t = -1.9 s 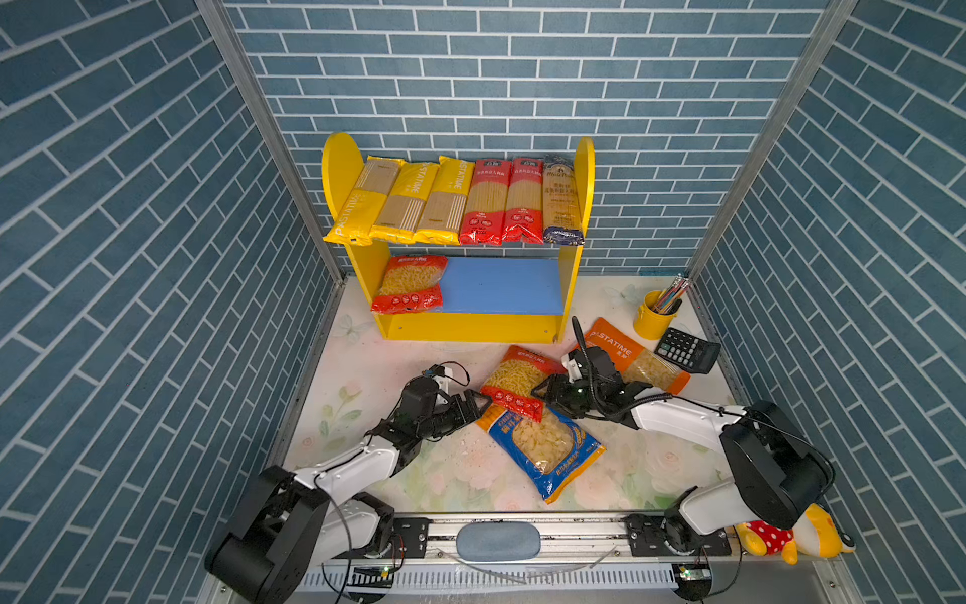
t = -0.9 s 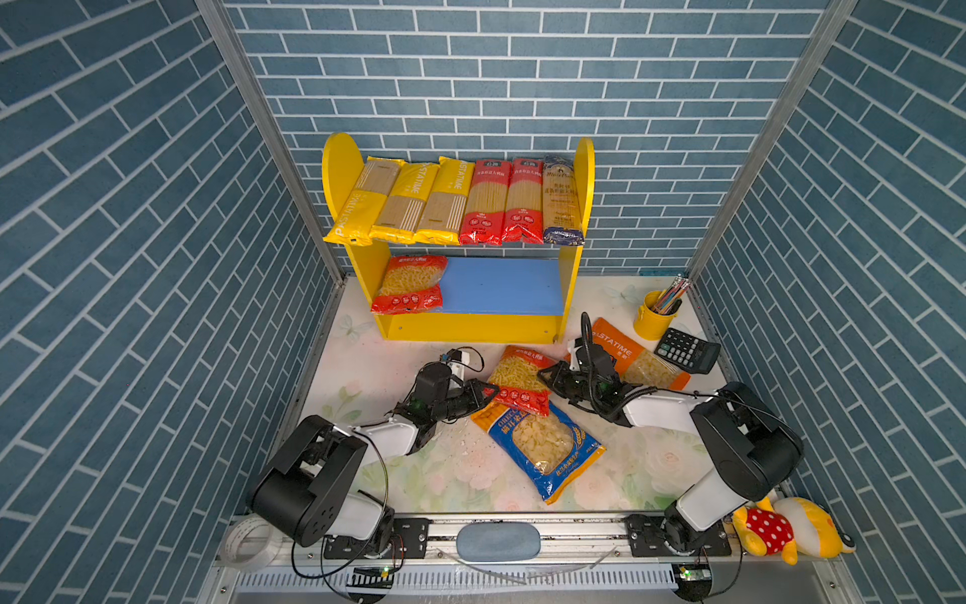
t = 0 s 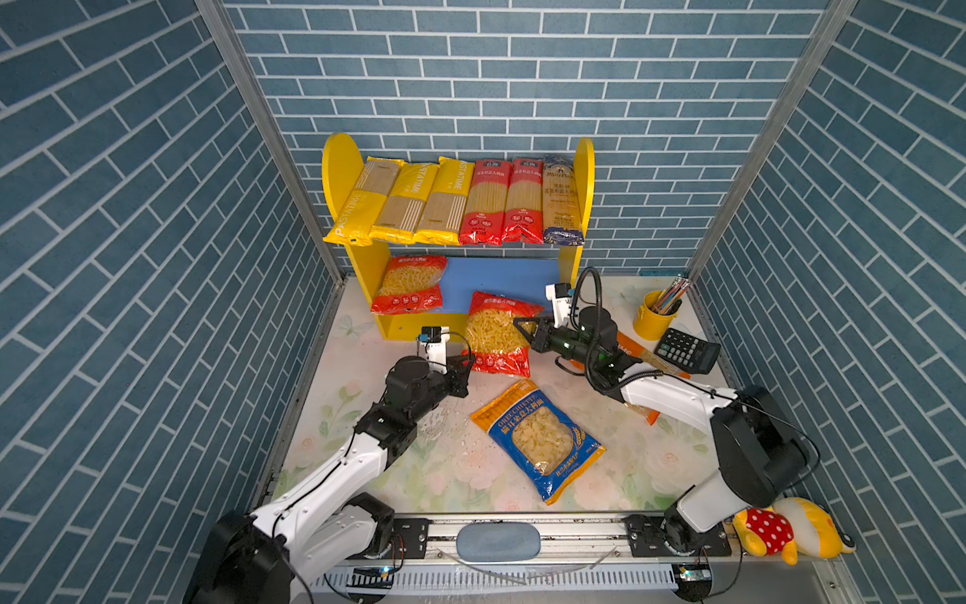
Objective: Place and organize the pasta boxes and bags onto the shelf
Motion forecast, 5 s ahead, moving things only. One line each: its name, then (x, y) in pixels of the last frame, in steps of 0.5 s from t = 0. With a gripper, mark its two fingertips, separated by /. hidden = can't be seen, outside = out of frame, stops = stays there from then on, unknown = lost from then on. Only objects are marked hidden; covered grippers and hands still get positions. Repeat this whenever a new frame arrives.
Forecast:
red pasta bag: (498, 334) (481, 294) (477, 288) stops
robot's left gripper: (472, 356)/(474, 357) (459, 317)/(461, 317) (462, 300)/(465, 300) (450, 292)/(452, 292) (448, 296)/(450, 295) (451, 299)/(455, 298) (442, 307)/(448, 305) (437, 299)/(454, 295) (460, 366)/(482, 365) (558, 394)/(582, 403) (550, 407)/(573, 413)
robot's right gripper: (515, 320)/(518, 320) (496, 283)/(499, 283) (503, 288)/(516, 292) (499, 306)/(511, 315) (486, 304)/(489, 306) (495, 297)/(497, 299) (489, 296)/(494, 301) (501, 295)/(510, 305) (549, 359)/(562, 366) (621, 381)/(646, 390) (594, 391)/(615, 398)

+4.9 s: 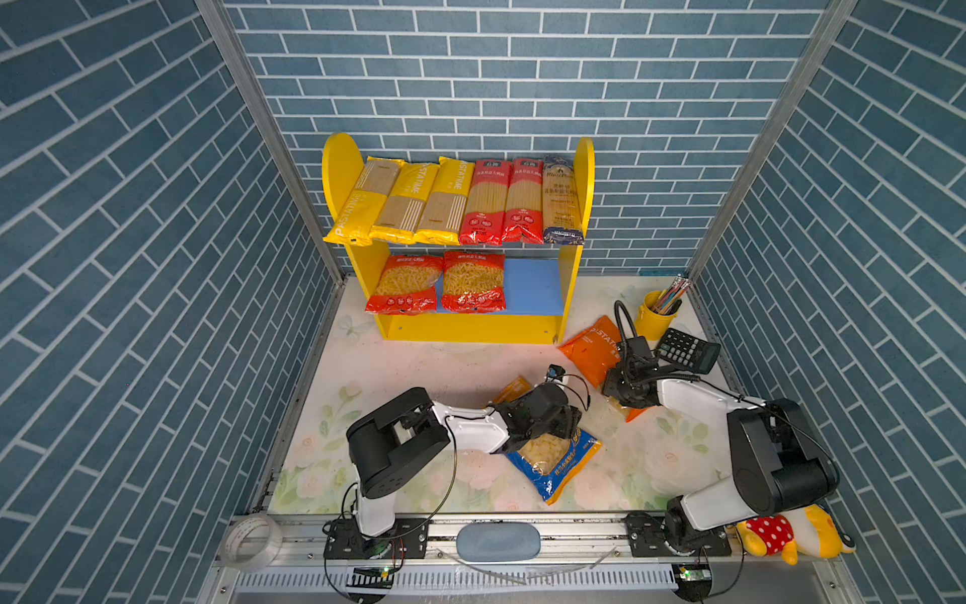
orange pasta bag: (611, 367) (598, 385) (592, 394) (591, 393) (596, 392) (605, 384) (564, 382) (535, 394) stops
blue pasta bag: (539, 438) (514, 437) (500, 436) stops
robot's left gripper: (557, 408)/(579, 415) (512, 402)/(534, 404) (559, 384)/(582, 388) (555, 397)/(578, 400) (546, 390)/(568, 392) (516, 376)/(544, 378) (456, 372)/(487, 366) (437, 388)/(469, 377) (464, 408)/(492, 400) (480, 433)/(506, 429) (494, 427)/(505, 424)
robot's right gripper: (604, 388)/(624, 395) (553, 411)/(573, 416) (636, 365)/(654, 383) (606, 381)/(621, 397) (606, 376)/(609, 379) (613, 360)/(616, 363) (561, 362)/(564, 364) (535, 369)/(537, 372) (563, 392)/(576, 404) (559, 381)/(572, 392) (556, 384)/(562, 390)

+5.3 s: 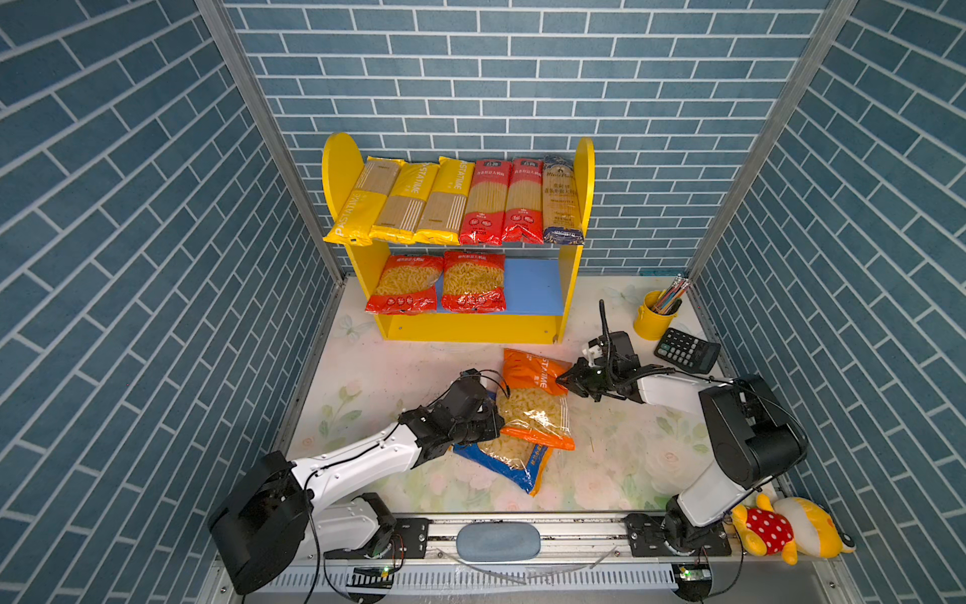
orange pasta bag: (536, 399) (536, 397) (525, 353) (510, 307) (516, 280) (523, 281) (527, 282) (534, 276) stops
robot's left gripper: (501, 423)/(503, 423) (498, 415)/(501, 416) (487, 377)/(490, 378) (477, 331)/(480, 332) (488, 304)/(491, 305) (494, 302)/(496, 303) (510, 285)/(512, 286) (522, 280)/(525, 280) (515, 301)/(517, 301) (520, 300)/(522, 300) (527, 287)/(529, 287)
robot's right gripper: (557, 381)/(559, 383) (560, 365)/(561, 367) (551, 310)/(553, 311) (526, 266)/(528, 267) (528, 247)/(532, 247) (533, 266)/(542, 267) (546, 292)/(557, 298) (552, 329)/(562, 336) (551, 348)/(560, 355) (547, 355)/(555, 363) (547, 361)/(556, 368)

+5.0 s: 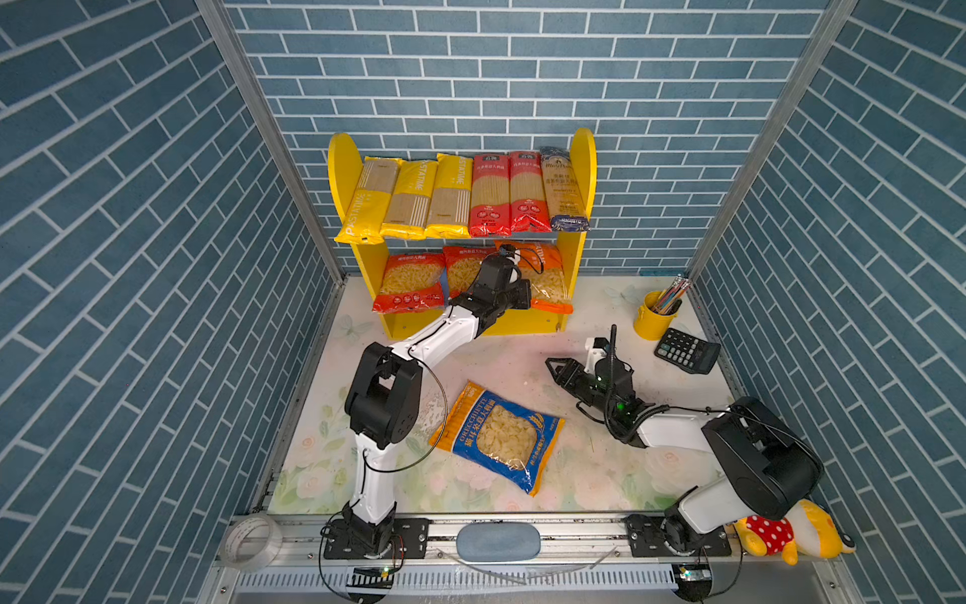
robot's left gripper: (527, 287)/(529, 287) (505, 301)/(528, 302) (470, 357)/(496, 359) (443, 423)/(469, 421) (453, 455)/(479, 454) (469, 419)/(493, 417) (454, 409)/(479, 405) (453, 441)/(478, 433) (468, 435)/(490, 428) (477, 432)/(489, 428) (481, 427)/(483, 426)
robot's right gripper: (547, 361)/(556, 368) (549, 367)/(558, 374) (541, 376)/(553, 381) (533, 387)/(546, 392) (525, 402)/(540, 406) (533, 416)/(546, 421) (543, 410)/(559, 418) (529, 410)/(548, 416) (523, 408)/(537, 413) (522, 412)/(540, 418) (526, 412)/(529, 413)

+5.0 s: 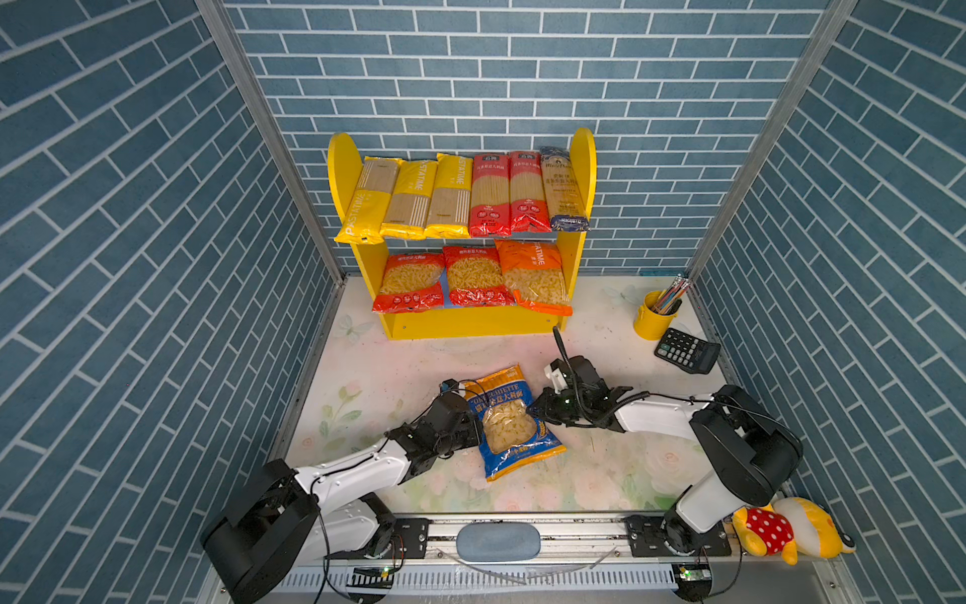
blue pasta bag: (509, 421) (503, 409) (493, 376) (485, 348) (482, 350) (480, 349) (479, 343) (479, 335) (481, 329) (483, 324) (484, 320)
robot's left gripper: (481, 427)/(483, 426) (471, 412)/(472, 412) (460, 359)/(461, 359) (459, 342)/(459, 342) (449, 341)/(458, 339) (430, 369)/(455, 363) (450, 403)/(467, 393) (462, 374)/(467, 371) (465, 347)/(470, 344) stops
robot's right gripper: (526, 412)/(529, 413) (520, 398)/(520, 398) (500, 354)/(501, 354) (498, 337)/(501, 339) (504, 347)/(511, 353) (504, 360)/(514, 367) (502, 366)/(511, 373) (500, 354)/(502, 356) (499, 334)/(504, 339) stops

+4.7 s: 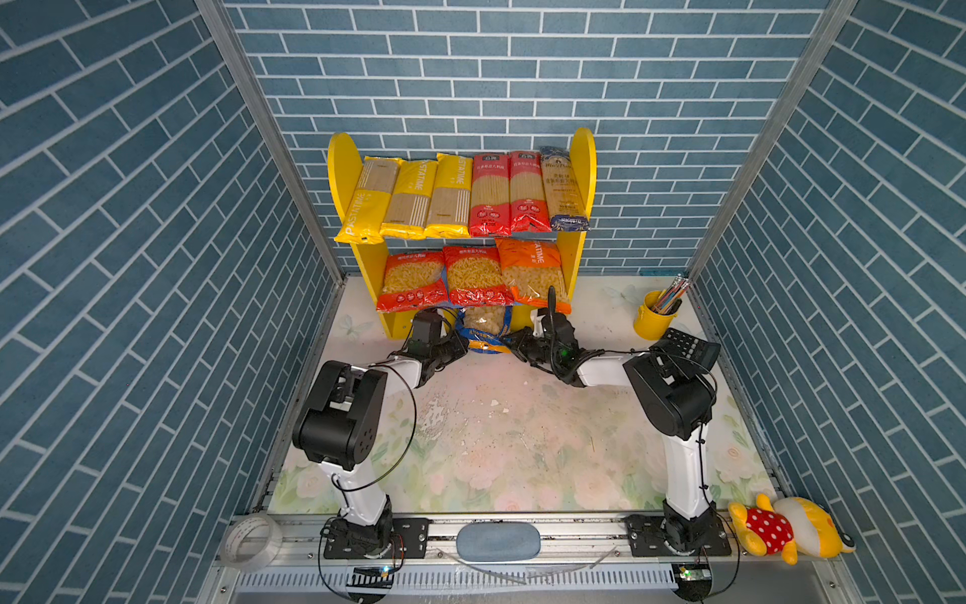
robot's left gripper: (464, 343)/(469, 341) (454, 360)/(465, 354) (464, 340)/(471, 336) (462, 353)/(469, 350) (466, 337)/(472, 334) (465, 343)/(471, 341) (453, 346)/(460, 343) (418, 357)/(437, 353) (383, 370)/(410, 364) (364, 369)/(395, 362) (362, 366)/(396, 360)
robot's right gripper: (500, 339)/(502, 342) (497, 335)/(502, 341) (501, 330)/(503, 332) (506, 341)/(512, 349) (505, 330)/(505, 330) (507, 328)/(508, 329) (510, 330)/(513, 336) (521, 359)/(527, 364) (596, 347)/(606, 351) (678, 355)/(697, 366) (694, 359)/(715, 372)

